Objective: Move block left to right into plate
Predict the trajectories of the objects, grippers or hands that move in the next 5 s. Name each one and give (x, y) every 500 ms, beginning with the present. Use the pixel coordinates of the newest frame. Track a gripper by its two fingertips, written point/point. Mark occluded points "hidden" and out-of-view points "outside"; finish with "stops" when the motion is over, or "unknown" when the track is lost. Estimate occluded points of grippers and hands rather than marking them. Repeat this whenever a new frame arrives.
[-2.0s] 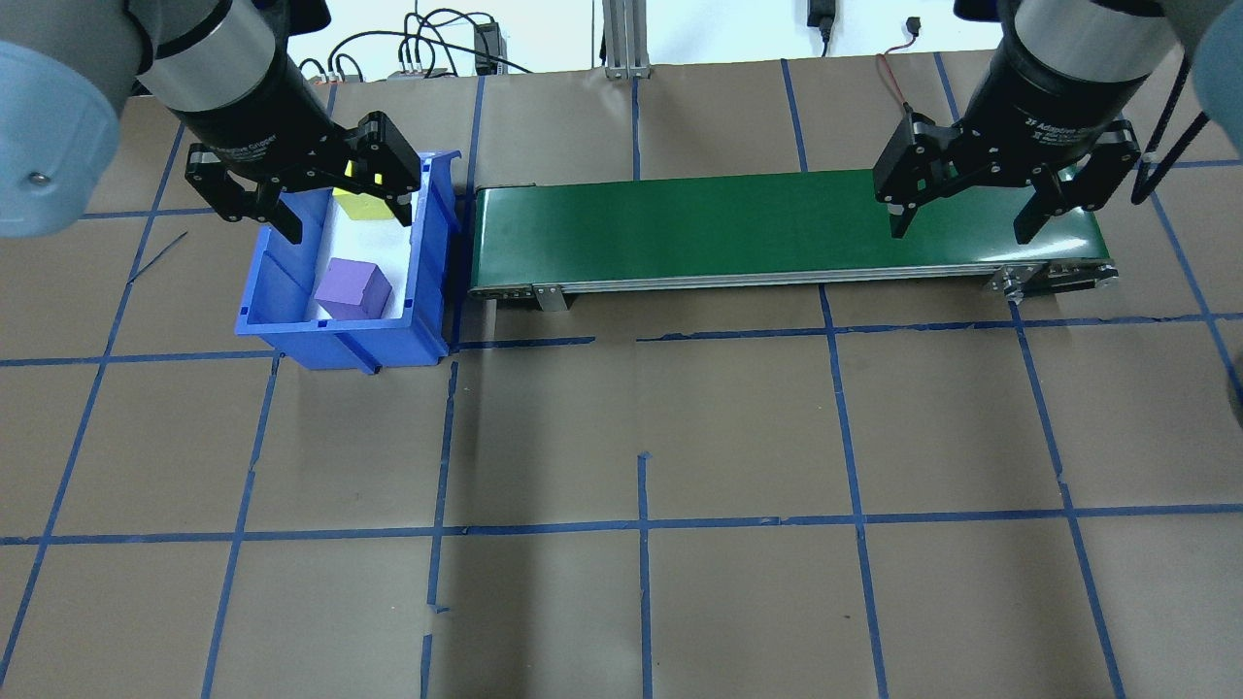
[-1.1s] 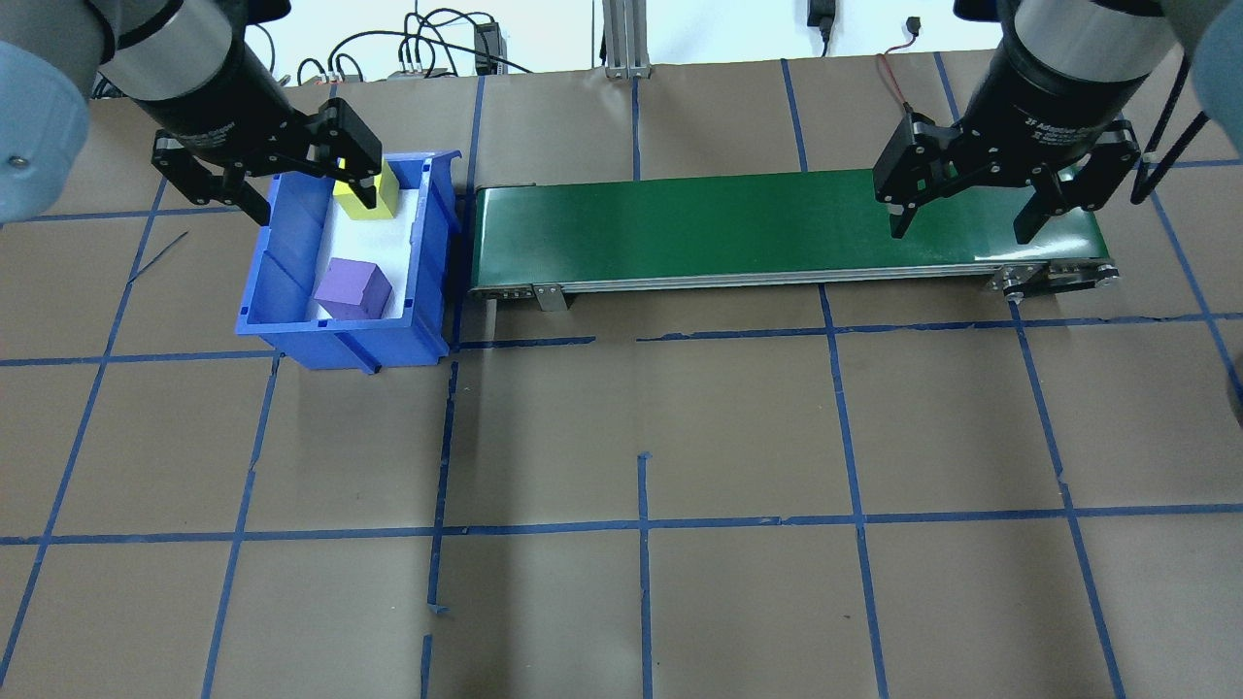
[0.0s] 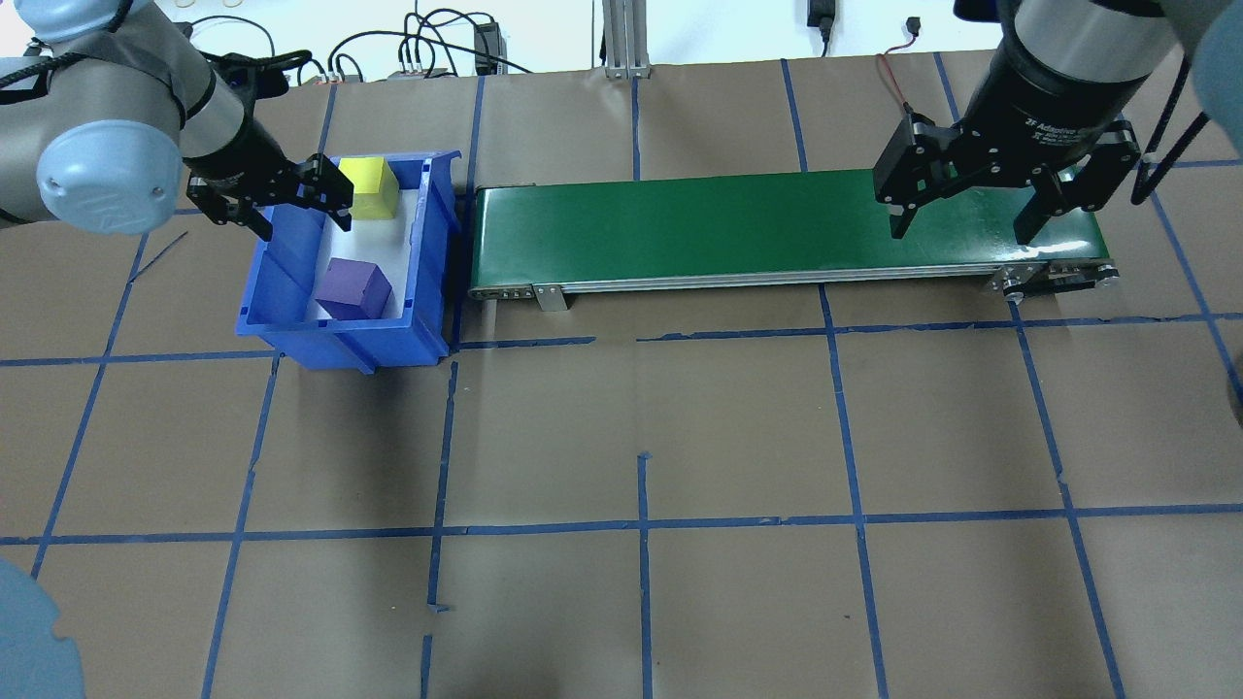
purple block: (352, 291) (352, 291) (352, 291) (352, 291) (352, 291) (352, 291) (347, 268) (361, 177) (439, 143) (484, 167) (518, 215)
robot's left gripper: (268, 230)/(342, 220) (298, 248)/(366, 242) (307, 249)/(370, 250) (318, 275)/(380, 278) (317, 281)/(378, 286) (326, 289)/(374, 293) (328, 279)/(371, 283) (306, 163)/(358, 170) (410, 135)/(463, 137) (472, 172)/(520, 172) (470, 193)/(540, 193)

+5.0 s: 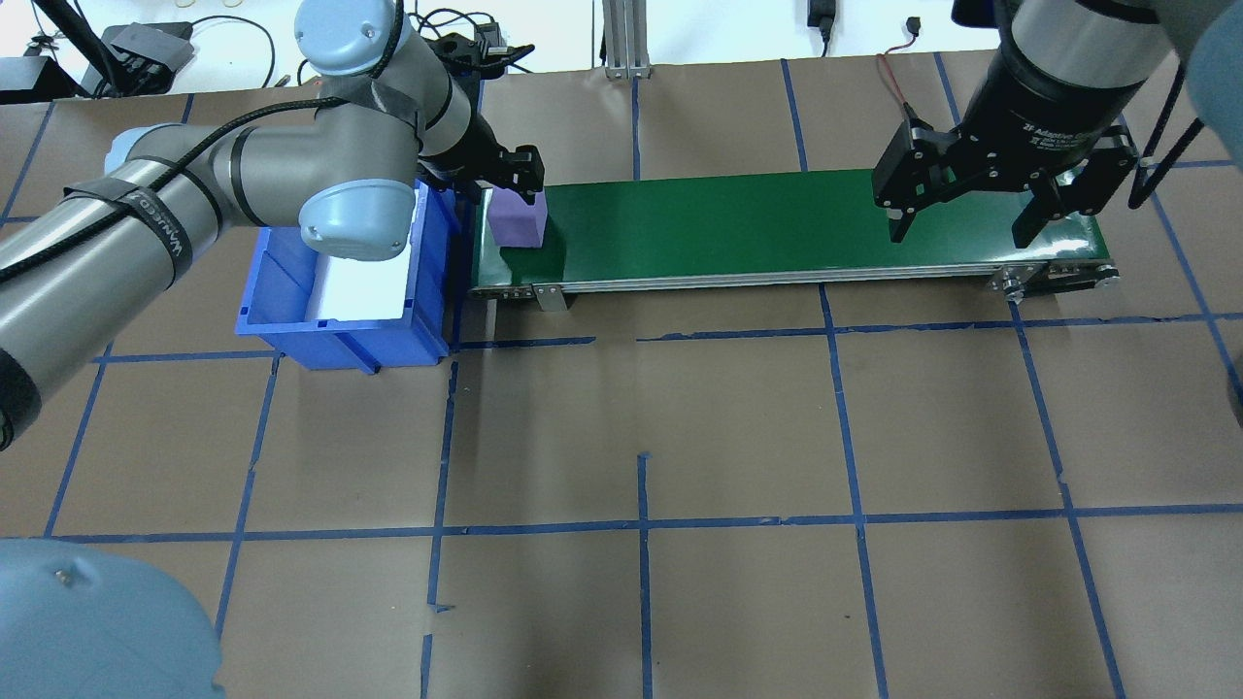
purple block: (517, 216) (547, 214) (574, 213) (600, 212) (626, 211) (653, 209) (680, 208) (704, 207) (729, 205) (754, 204) (772, 204)
yellow block: hidden (367, 188) (367, 188) (367, 188) (367, 188) (367, 188) (366, 183) (361, 139) (388, 109) (488, 168) (531, 209)
robot's left gripper: (470, 192)/(539, 193) (451, 161)/(526, 160) (343, 113)/(425, 110) (292, 138)/(368, 132) (306, 138)/(374, 131) (329, 158)/(392, 151) (361, 178)/(393, 174) (327, 123)/(368, 117) (375, 70)/(424, 63) (493, 155)/(540, 147) (499, 201)/(568, 190)
robot's right gripper: (898, 232)/(1013, 238) (899, 232)/(1013, 238) (899, 232)/(1014, 239) (899, 232)/(1014, 239) (899, 232)/(1014, 238) (899, 232)/(1014, 238) (899, 233)/(1013, 239) (899, 233)/(1013, 240) (905, 224)/(1020, 232) (946, 207)/(1050, 219) (973, 167)/(1051, 184)

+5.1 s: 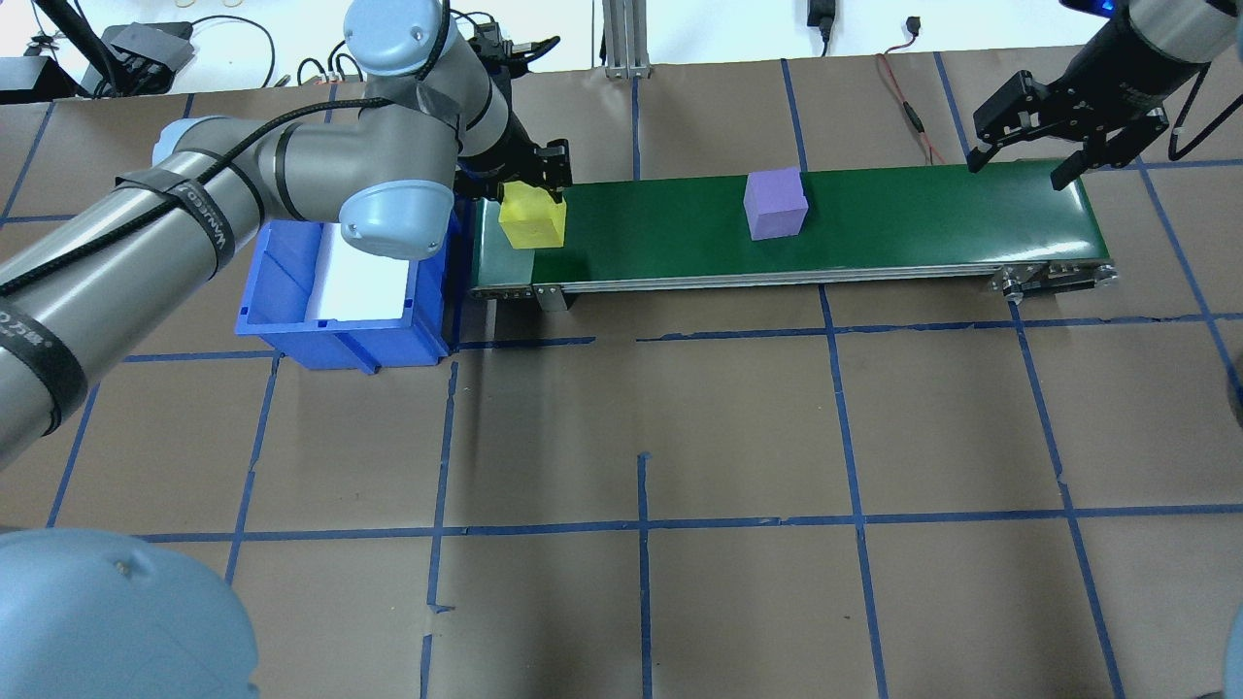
purple block: (775, 204) (800, 202) (814, 202) (853, 200) (881, 198) (905, 198) (931, 196) (957, 194) (984, 194) (1010, 192) (1036, 192)
yellow block: (532, 216) (565, 229) (579, 229) (618, 227) (644, 227) (669, 225) (694, 223) (720, 222) (747, 220) (773, 219) (800, 217)
robot's left gripper: (500, 206)/(569, 196) (479, 119)/(555, 111) (367, 135)/(460, 123) (322, 200)/(421, 187) (320, 186)/(418, 173) stops
robot's right gripper: (969, 163)/(1042, 181) (956, 166)/(1020, 177) (970, 156)/(1033, 167) (989, 153)/(1048, 167) (989, 159)/(1048, 168) (995, 147)/(1054, 153) (994, 150)/(1053, 156) (993, 153)/(1053, 160) (993, 162)/(1053, 168) (1000, 170)/(1062, 175) (1008, 177)/(1070, 180)

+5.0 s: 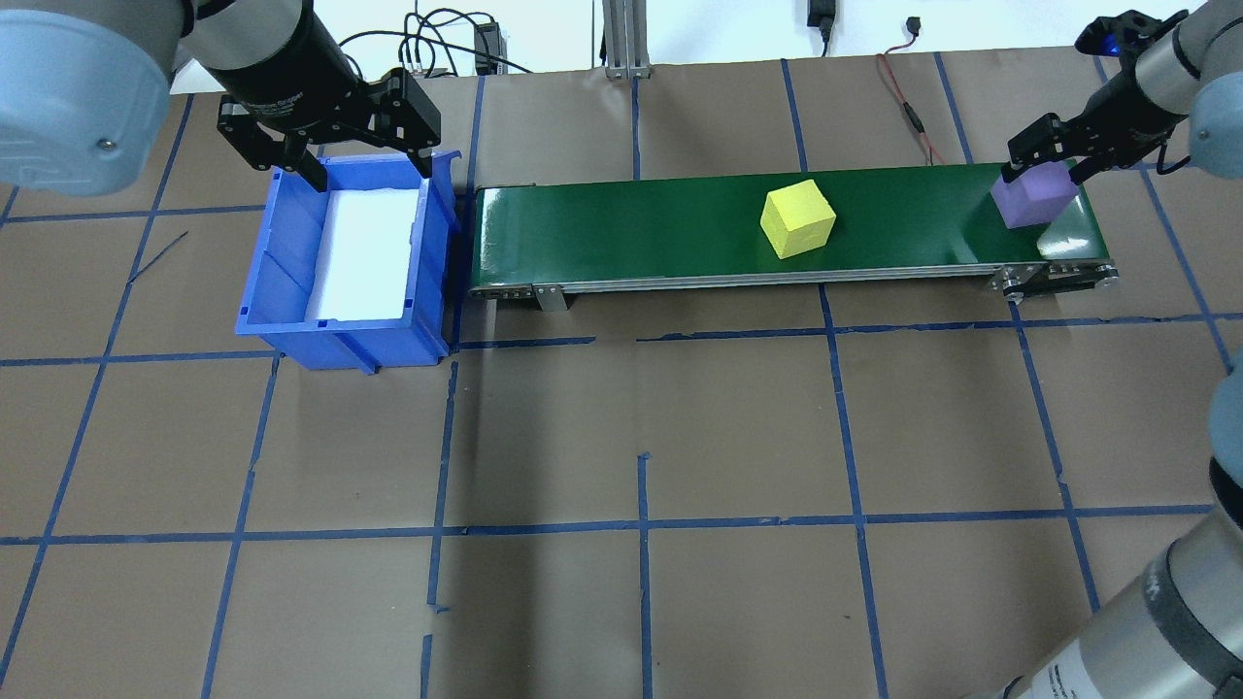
purple block: (1035, 192) (1056, 191) (1128, 196) hidden hidden hidden hidden hidden hidden hidden hidden
yellow block: (798, 217) (824, 217) (850, 216) (875, 214) (902, 214) (929, 212) (954, 211) (980, 209) (1006, 208) (1031, 208) (1054, 208)
robot's right gripper: (1007, 176)/(1070, 180) (1035, 181)/(1057, 181) (1088, 181)/(1109, 179) outside outside outside outside (1229, 218)/outside (1092, 184)/(1162, 180) (1033, 187)/(1091, 179) (1025, 205)/(1068, 199)

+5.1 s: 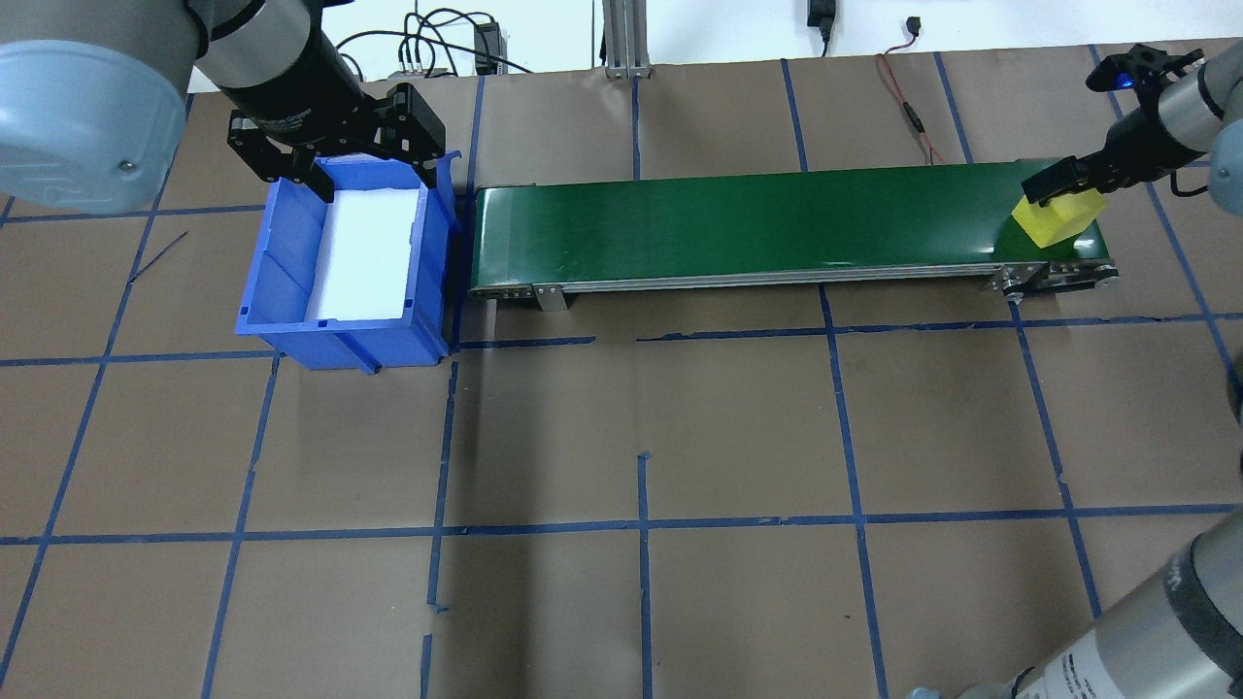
yellow block: (1059, 208) (1074, 213) (1130, 249) (1239, 338) hidden hidden hidden hidden hidden hidden hidden
robot's right gripper: (1027, 211)/(1071, 204) (1049, 225)/(1070, 221) (1103, 242)/(1121, 240) outside outside outside outside outside (1089, 220)/(1187, 190) (872, 207)/(978, 187) (875, 198)/(988, 189)

